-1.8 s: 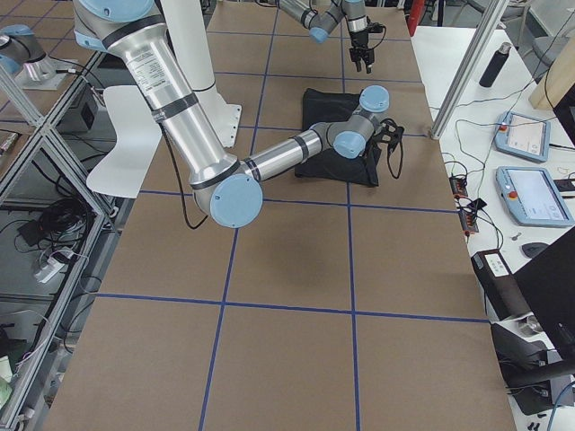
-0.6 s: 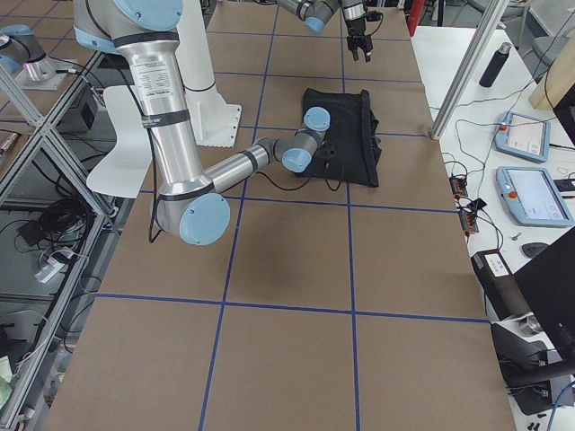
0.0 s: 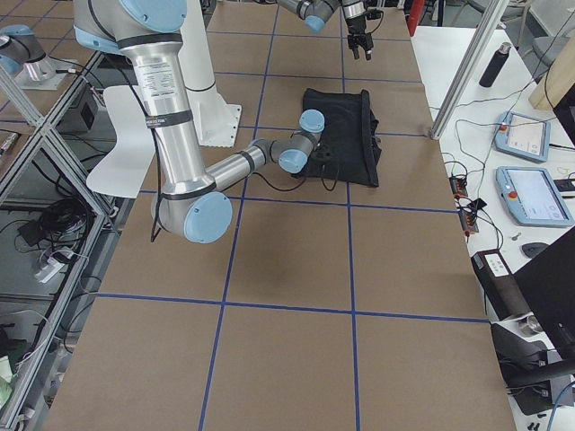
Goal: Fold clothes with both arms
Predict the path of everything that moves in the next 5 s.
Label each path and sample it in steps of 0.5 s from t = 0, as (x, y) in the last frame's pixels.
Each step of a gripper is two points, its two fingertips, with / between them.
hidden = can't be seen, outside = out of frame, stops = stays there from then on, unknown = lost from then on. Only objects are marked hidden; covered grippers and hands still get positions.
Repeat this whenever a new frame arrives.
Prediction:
black folded garment: (338, 137) (337, 137) (336, 137) (330, 138) (309, 138) (302, 138) (297, 138) stops
robot's left gripper: (357, 59)/(368, 60) (358, 59)/(369, 60) (359, 59)/(369, 60) (360, 58)/(370, 58) (360, 56)/(371, 57) (358, 58)/(369, 59) (338, 69)/(347, 72) (316, 84)/(323, 89) (311, 89)/(317, 95) (310, 93)/(315, 98) (311, 94)/(315, 99)
robot's right gripper: (304, 158)/(295, 175) (305, 161)/(297, 177) (303, 168)/(300, 172) (288, 155)/(288, 156) (247, 130)/(247, 130) (228, 116)/(227, 119) (269, 109)/(261, 128) (293, 108)/(285, 129) stops

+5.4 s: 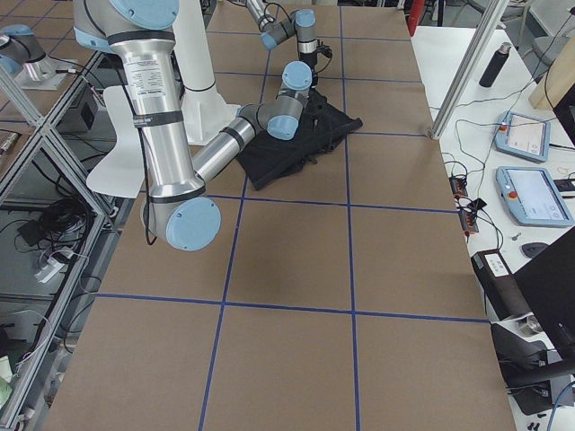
black folded garment: (295, 138) (295, 138) (295, 138) (295, 138) (295, 138) (295, 138) (295, 138) (296, 137) (311, 132) (325, 127) (327, 128)
robot's left gripper: (310, 90)/(313, 93) (310, 86)/(310, 86) (310, 86)/(313, 89) (310, 86)/(316, 94) (313, 91)/(318, 98) (313, 93)/(317, 98) (315, 94)/(316, 95) (319, 90)/(319, 91) (350, 88)/(350, 89) (378, 97)/(378, 97) (384, 99)/(386, 101)

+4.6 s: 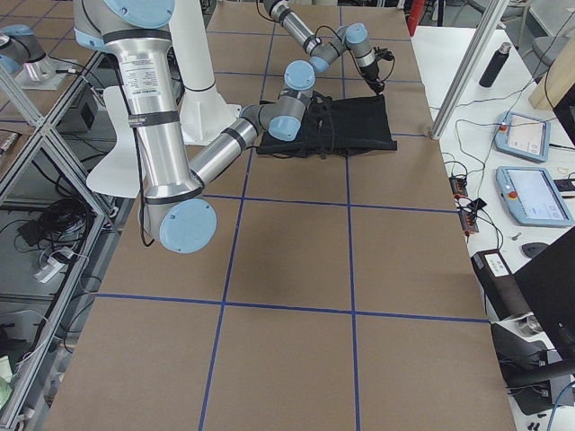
robot's left gripper: (380, 98)/(380, 98) (383, 99)/(387, 101) (372, 87)/(379, 93) (351, 69)/(356, 75) (334, 56)/(338, 63) stops
robot's right gripper: (302, 107)/(294, 129) (305, 108)/(296, 129) (306, 112)/(299, 134) (294, 123)/(293, 142) (282, 126)/(285, 140) (283, 130)/(287, 143) (282, 134)/(286, 146) (279, 138)/(283, 151) (278, 141)/(282, 153) stops

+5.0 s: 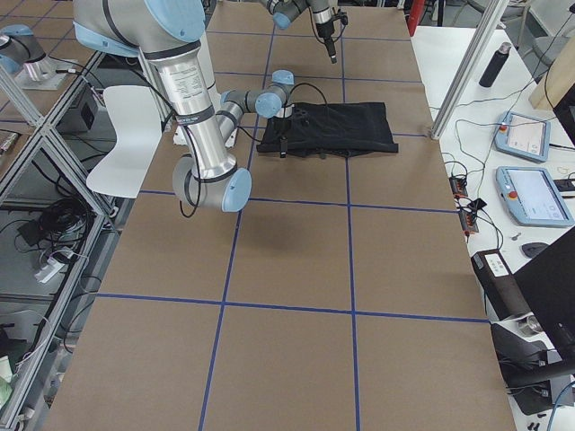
robot's right gripper: (279, 145)/(282, 157) (278, 144)/(281, 157) (278, 146)/(281, 158) (280, 148)/(283, 160) (282, 160)/(284, 172) (282, 154)/(285, 167) (273, 146)/(277, 159) (270, 146)/(275, 159) (271, 150)/(276, 163) (277, 154)/(281, 166) (281, 161)/(285, 174)

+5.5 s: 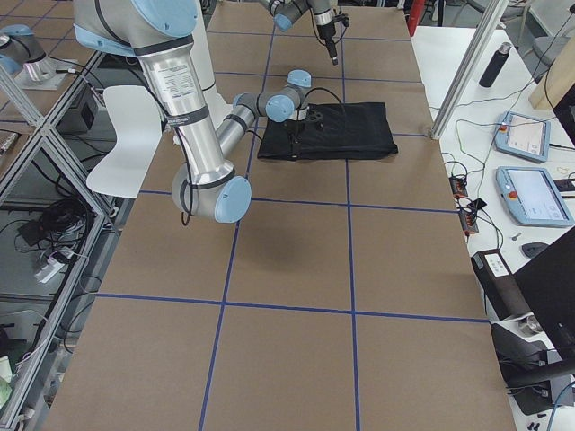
robot's right gripper: (289, 146)/(293, 160) (295, 139)/(298, 152) (293, 148)/(297, 160) (293, 152)/(296, 164) (296, 158)/(300, 171) (300, 159)/(303, 172) (309, 145)/(313, 159) (322, 145)/(327, 158) (328, 149)/(333, 162) (334, 152)/(340, 166) (341, 160)/(348, 174)

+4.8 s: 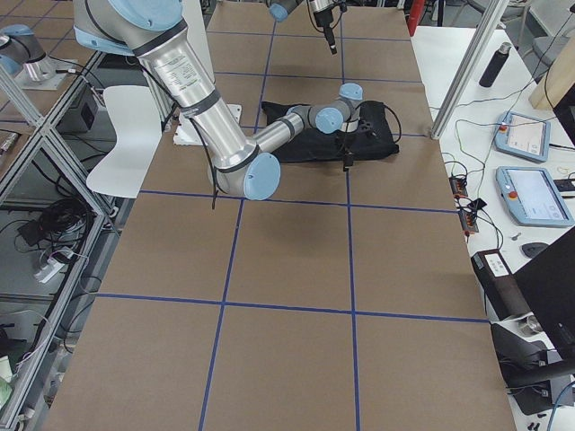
robot's left gripper: (333, 49)/(335, 54) (333, 49)/(334, 54) (329, 50)/(331, 53) (302, 67)/(307, 69) (278, 87)/(284, 90) (272, 97)/(278, 102) (263, 104)/(268, 109) (262, 106)/(266, 110) (262, 107)/(266, 111) (263, 109)/(265, 111) (270, 104)/(270, 104)
robot's right gripper: (338, 157)/(345, 170) (345, 161)/(352, 175) (343, 141)/(348, 157) (327, 117)/(329, 136) (321, 109)/(321, 129) (320, 109)/(320, 129) (319, 110)/(320, 130) (319, 110)/(320, 130) (319, 110)/(320, 130) (318, 113)/(319, 133) (312, 117)/(311, 136)

